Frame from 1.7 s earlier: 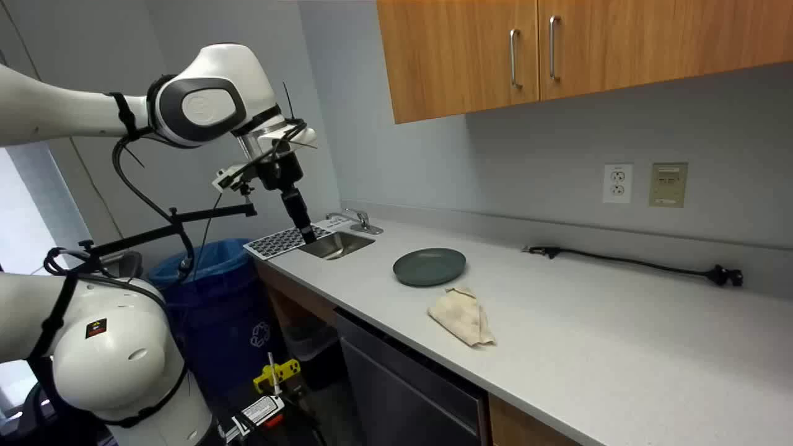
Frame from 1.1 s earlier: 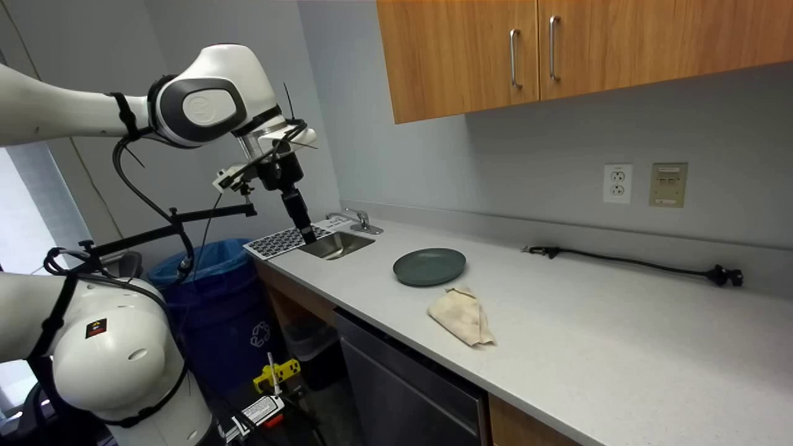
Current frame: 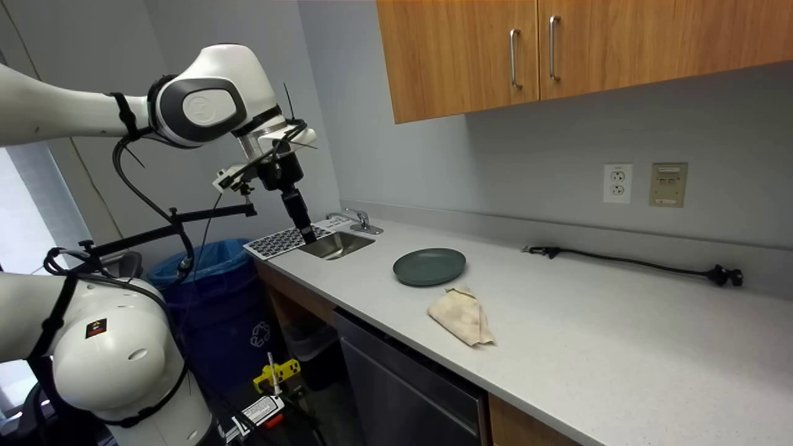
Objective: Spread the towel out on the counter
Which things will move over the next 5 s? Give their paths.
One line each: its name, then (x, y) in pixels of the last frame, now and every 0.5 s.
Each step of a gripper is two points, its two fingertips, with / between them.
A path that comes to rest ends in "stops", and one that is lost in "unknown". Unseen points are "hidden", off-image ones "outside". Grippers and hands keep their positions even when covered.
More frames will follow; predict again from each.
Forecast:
gripper: (312, 241)/(307, 228) (312, 241)/(307, 228) (314, 243)/(307, 230) (324, 251)/(314, 240) (346, 244)/(331, 236) (356, 232)/(339, 227) (356, 232)/(339, 227) (374, 240)/(356, 234) (407, 251)/(389, 242) (431, 257)/(416, 245) (446, 271)/(435, 255)

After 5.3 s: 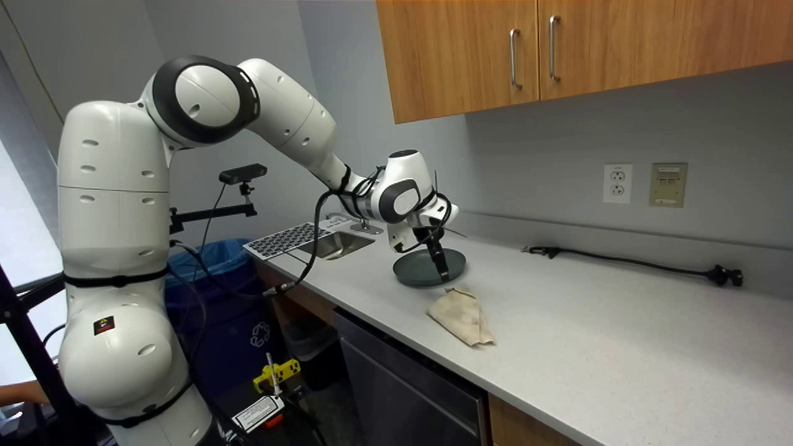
beige towel: (462, 316) (462, 316) (462, 316) (462, 316) (462, 316) (462, 316) (463, 315) (466, 300) (473, 271) (478, 242) (471, 221)
gripper: (446, 279)/(438, 262) (452, 285)/(449, 265) (459, 289)/(456, 268) (458, 290)/(455, 269) (455, 293)/(452, 273) (458, 289)/(455, 269) (462, 288)/(460, 274) (466, 280)/(466, 278) (473, 253)/(473, 253) (463, 193)/(462, 193) (449, 152)/(449, 151)

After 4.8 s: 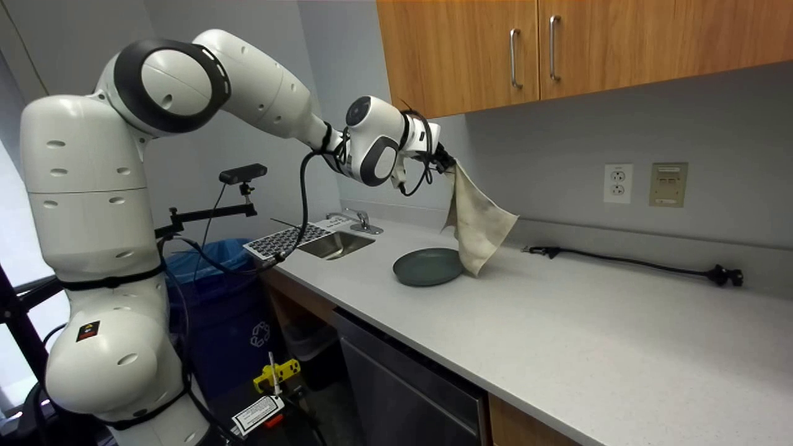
beige towel: (478, 223) (463, 221) (468, 248) (513, 248) (533, 244) (521, 240) (522, 251) (526, 253) (518, 279) (508, 301) (499, 306)
gripper: (452, 163)/(452, 162) (448, 150)/(448, 150) (473, 187)/(473, 187) (509, 188)/(509, 188) (524, 159)/(524, 159) (513, 175)/(513, 175) (500, 211)/(500, 210) (522, 180)/(521, 180) (505, 209)/(505, 209) (476, 272)/(476, 271) (452, 298)/(452, 297)

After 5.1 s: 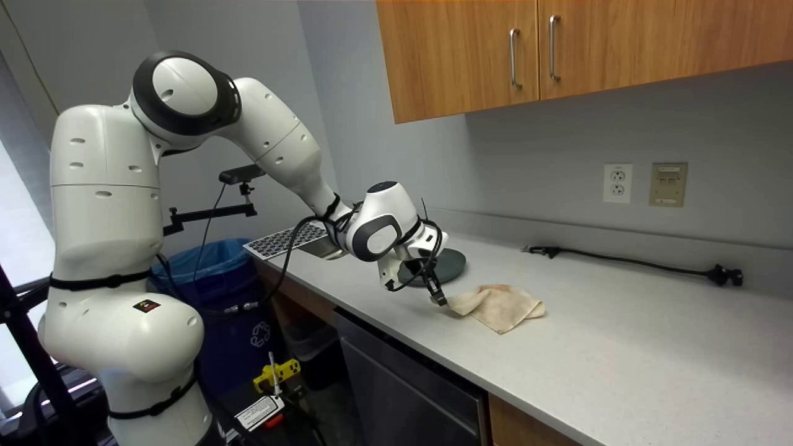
beige towel: (497, 306) (489, 307) (477, 309) (469, 310) stops
gripper: (443, 303)/(442, 302) (429, 304)/(428, 304) (420, 308)/(420, 308) (413, 310)/(412, 308) (412, 310)/(403, 301) (440, 284)/(429, 276) (465, 280)/(462, 277) (475, 298)/(475, 298) (488, 307)/(488, 306) (491, 314)/(491, 314) (487, 321)/(487, 321)

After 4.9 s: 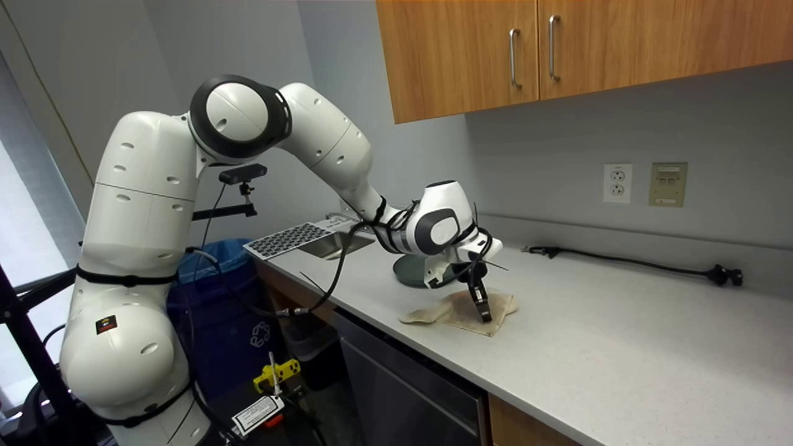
gripper: (488, 320)/(488, 320) (487, 327)/(487, 327) (495, 332)/(495, 332) (513, 344)/(513, 344) (520, 344)/(520, 344) (523, 338)/(523, 337) (494, 299)/(494, 299) (473, 285)/(473, 285) (478, 303)/(478, 303) (485, 321)/(485, 321) (490, 330)/(489, 330)

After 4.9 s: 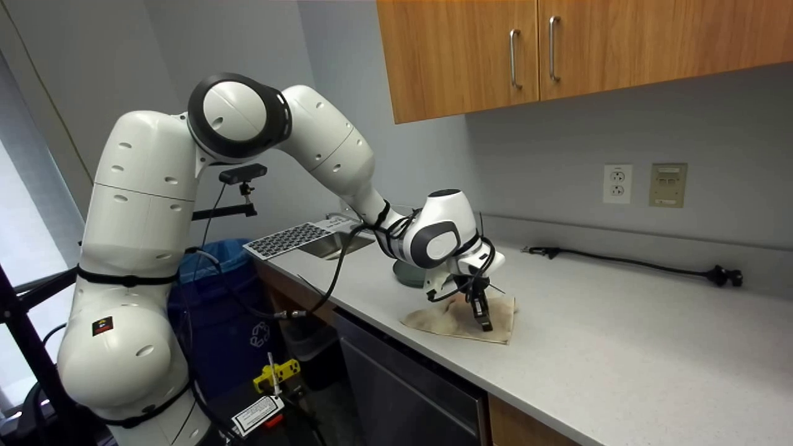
beige towel: (468, 317) (476, 323) (483, 330) (488, 334) (489, 336) (493, 337) (496, 337) stops
gripper: (488, 329)/(488, 329) (497, 336)/(497, 336) (515, 352)/(515, 352) (522, 360)/(522, 360) (522, 361)/(523, 360) (530, 359)/(530, 358) (534, 359)/(535, 359) (535, 360)/(535, 360) (535, 360)/(535, 359) (538, 352)/(538, 352) (541, 349)/(541, 349)

